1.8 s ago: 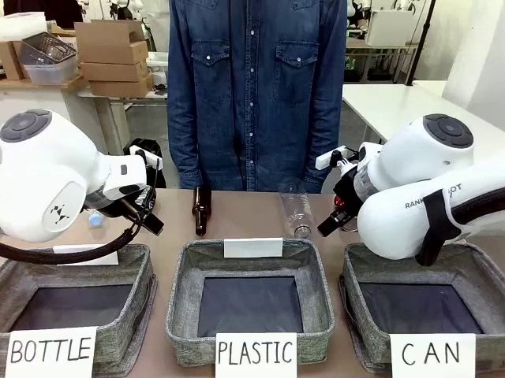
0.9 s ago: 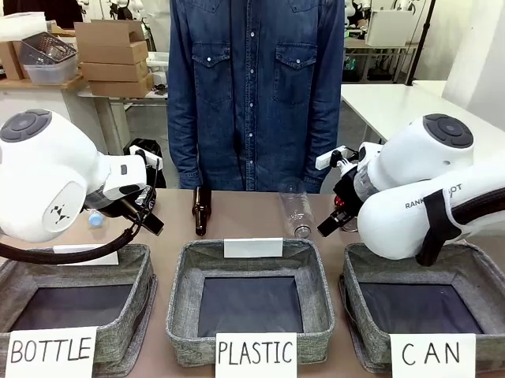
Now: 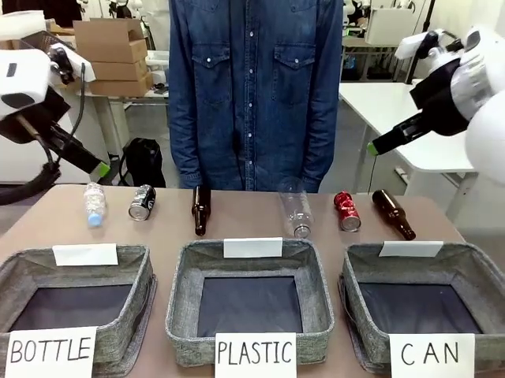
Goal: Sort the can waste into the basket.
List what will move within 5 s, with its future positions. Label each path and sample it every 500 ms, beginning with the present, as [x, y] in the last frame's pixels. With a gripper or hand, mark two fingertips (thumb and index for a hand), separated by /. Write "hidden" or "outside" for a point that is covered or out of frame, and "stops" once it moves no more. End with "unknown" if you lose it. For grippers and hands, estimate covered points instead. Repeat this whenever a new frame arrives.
small plastic bottle with blue cap: [95, 205] [95, 205] [95, 205] [95, 205] [95, 205] [180, 129] [231, 85] [232, 170] [233, 295] [233, 299] [234, 301]
hand on the left: outside outside outside [182, 146]/[185, 165] [108, 202]/[86, 206] [177, 123]/[188, 134] [218, 77]/[250, 92] [227, 154]/[247, 171] [238, 243]/[237, 261] [236, 192]/[233, 202] [234, 161]/[230, 166]
robot's left gripper: [105, 174]/[80, 150] [91, 185]/[88, 186] [12, 150]/[31, 184] [21, 154]/[37, 185] [17, 156]/[33, 187] stops
robot's right gripper: [405, 134]/[371, 149] [404, 165]/[384, 157] [472, 165]/[478, 125] [453, 175]/[454, 139] [425, 180]/[406, 158] [405, 191]/[370, 188] [408, 180]/[373, 181] [368, 198]/[339, 198] [354, 205]/[326, 202] [342, 211]/[338, 211] [345, 211]/[342, 211]

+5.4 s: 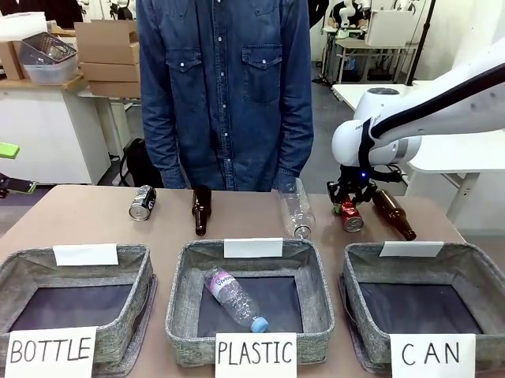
small plastic bottle with blue cap: [234, 300] [234, 300] [234, 300] [234, 300] [234, 300] [234, 300] [234, 300] [234, 300] [234, 300] [220, 296] [208, 294]
large clear plastic bottle: [296, 208] [296, 208] [296, 208] [296, 208] [286, 171] [273, 126] [260, 80] [256, 74] [250, 200] [254, 278] [258, 298]
red soda can: [349, 212] [378, 195] [454, 212] [449, 226] [437, 247] [422, 273] [408, 300] stops
hand on the right: outside outside outside [297, 155]/[294, 167] [293, 130]/[279, 148] [289, 99]/[260, 125] [284, 68]/[241, 102] [283, 65]/[238, 94] [248, 170]/[266, 190] [238, 257]/[263, 277] [245, 240]/[258, 258]
robot's right gripper: [349, 211]/[337, 211] [371, 195]/[360, 197] [434, 211]/[434, 220] [427, 229]/[434, 240] [428, 211]/[444, 235] [423, 207]/[438, 230] [421, 206]/[431, 213] [430, 185]/[430, 155] [424, 182]/[420, 148] [426, 184]/[423, 151] [426, 184]/[423, 151]

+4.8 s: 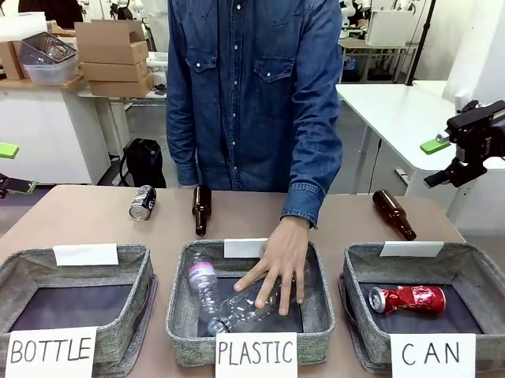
black soda can: [143, 202] [143, 202] [143, 202] [144, 202] [144, 202] [144, 202] [145, 202] [146, 202] [136, 185] [100, 171] [49, 163]
brown glass bottle: [393, 213] [393, 213] [393, 213] [393, 213] [393, 213] [391, 213] [388, 213] [300, 176] [257, 95] [247, 58] [240, 53]
hand on the right: [235, 287]/[258, 306] [259, 169]/[257, 187] [292, 194]/[296, 203] [285, 194]/[289, 203] [286, 193]/[289, 203] [316, 199]/[329, 205] [353, 206]/[377, 209] [293, 161]/[303, 186] [260, 96]/[247, 110] [260, 84]/[239, 89] [266, 107]/[246, 112]
robot's left gripper: [16, 156]/[33, 187] [20, 154]/[35, 185] [135, 155]/[121, 177] [161, 192]/[136, 202] [157, 192]/[130, 199] [165, 199]/[139, 207] [162, 204]/[142, 210] [158, 208]/[145, 211] [157, 204]/[145, 207] [83, 162]/[77, 164] [16, 182]/[25, 184]

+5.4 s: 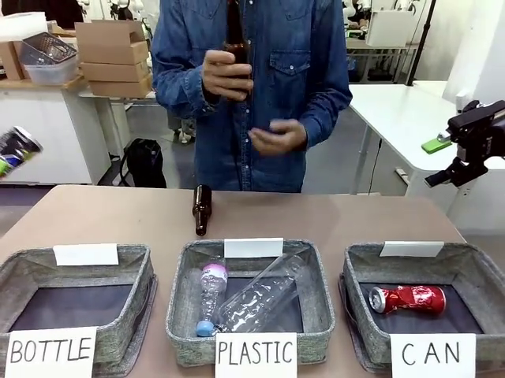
black soda can: [8, 156] hidden hidden hidden hidden [136, 181] [251, 218] [251, 218] [273, 229] [386, 277] [452, 299]
brown glass bottle: [202, 209] [202, 209] [202, 209] [202, 209] [202, 209] [202, 209] [202, 209] [202, 209] [207, 198] [229, 141] [242, 86]
brown glass bottle: [235, 49] [167, 157] [100, 266] [69, 307] [65, 304] stops
hand on the left: [234, 57]/[251, 69] [174, 160]/[171, 177] [114, 263]/[92, 285] [123, 238]/[95, 254] [171, 178]/[152, 187] [193, 188]/[185, 195] outside outside [221, 156]/[223, 166] [232, 119]/[242, 136] [235, 84]/[254, 96]
hand on the right: [271, 125]/[252, 131] [280, 152]/[271, 158] [289, 179]/[290, 185] outside outside outside outside outside outside outside outside
robot's left gripper: [2, 170]/[12, 175] outside outside outside outside [187, 220]/[189, 227] [239, 229]/[234, 233] [239, 229]/[234, 233] [273, 242]/[264, 240] [376, 268]/[370, 249] [450, 330]/[443, 306]
robot's right gripper: [427, 183]/[424, 150] [427, 183]/[424, 150] [427, 183]/[424, 150] [427, 183]/[424, 150] [428, 183]/[424, 150] outside outside outside stops

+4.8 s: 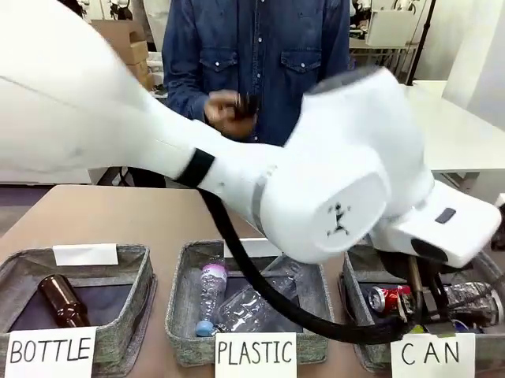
black soda can: [453, 306] [450, 289] [444, 284] [433, 298] [422, 311] [417, 317] stops
brown glass bottle: [243, 106] [240, 56] [217, 65] [166, 162] [116, 259] [94, 298] stops
brown glass bottle: [65, 304] [65, 304] [65, 304] [62, 305] [60, 306] [58, 307] stops
hand on the left: [238, 97]/[254, 118] [229, 64]/[255, 63] [208, 77]/[234, 67] [168, 158]/[181, 162] [129, 239]/[129, 257] [143, 237]/[139, 255] [192, 179]/[191, 188] outside outside outside outside
robot's left gripper: [444, 329]/[438, 304] [451, 297]/[444, 276] [450, 307]/[438, 274] [448, 303]/[431, 257] [356, 254]/[344, 217] [333, 258]/[321, 221] [316, 232]/[299, 201] [212, 191]/[188, 173] [119, 163]/[103, 184] [110, 135]/[114, 173] [113, 143]/[111, 176]
robot's right gripper: outside outside outside outside outside outside outside [503, 172]/[503, 138] [375, 163]/[379, 123] [394, 154]/[393, 107] [377, 156]/[375, 108]

